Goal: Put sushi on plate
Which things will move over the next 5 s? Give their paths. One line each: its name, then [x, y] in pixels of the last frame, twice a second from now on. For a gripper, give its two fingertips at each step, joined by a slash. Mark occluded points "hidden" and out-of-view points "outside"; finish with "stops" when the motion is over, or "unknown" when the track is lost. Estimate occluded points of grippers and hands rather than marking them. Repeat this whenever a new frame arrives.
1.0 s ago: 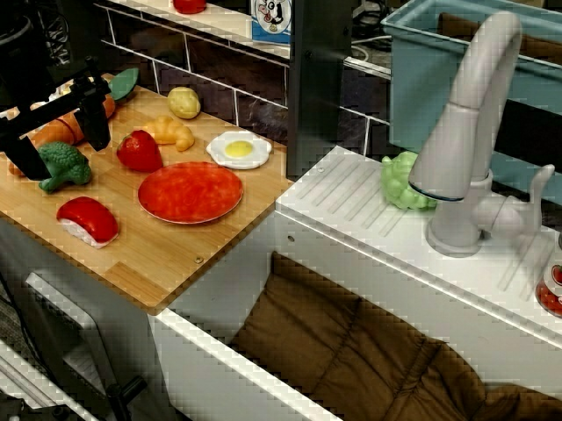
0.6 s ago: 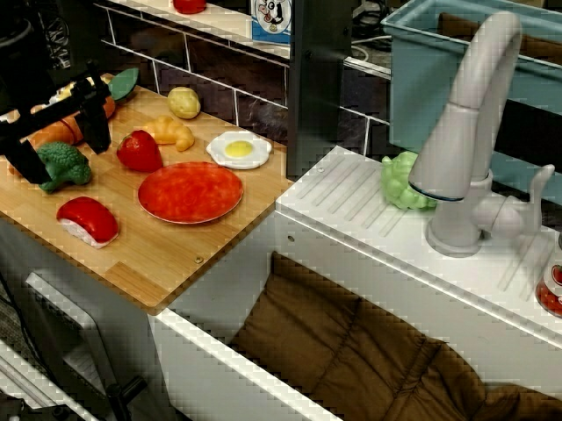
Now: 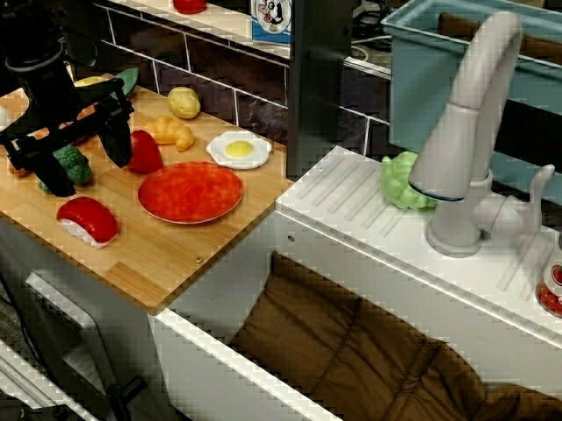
black robot gripper: [67, 195]/[123, 166] [68, 201]/[123, 173] [66, 203]/[122, 176] [58, 212]/[115, 186] [49, 223]/[107, 196] [46, 228]/[101, 199] [50, 227]/[101, 195] [53, 228]/[102, 195] [59, 232]/[105, 198] [67, 235]/[108, 204] [76, 232]/[112, 204]

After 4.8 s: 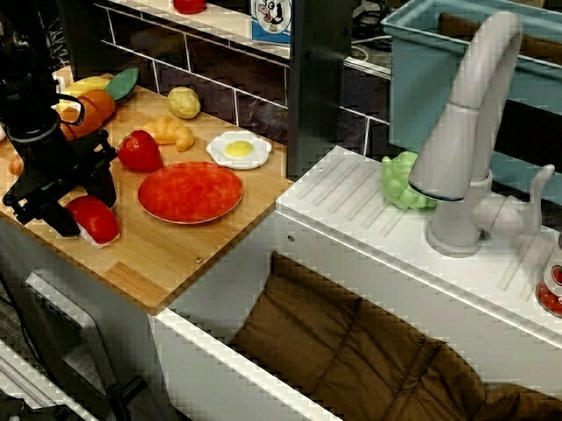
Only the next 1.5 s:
red and white sushi: [91, 221] [108, 216] [133, 203] [158, 191]
black robot gripper: [71, 234]/[107, 206] [85, 228]/[121, 200] [111, 215]/[145, 187] [136, 202]/[168, 174]

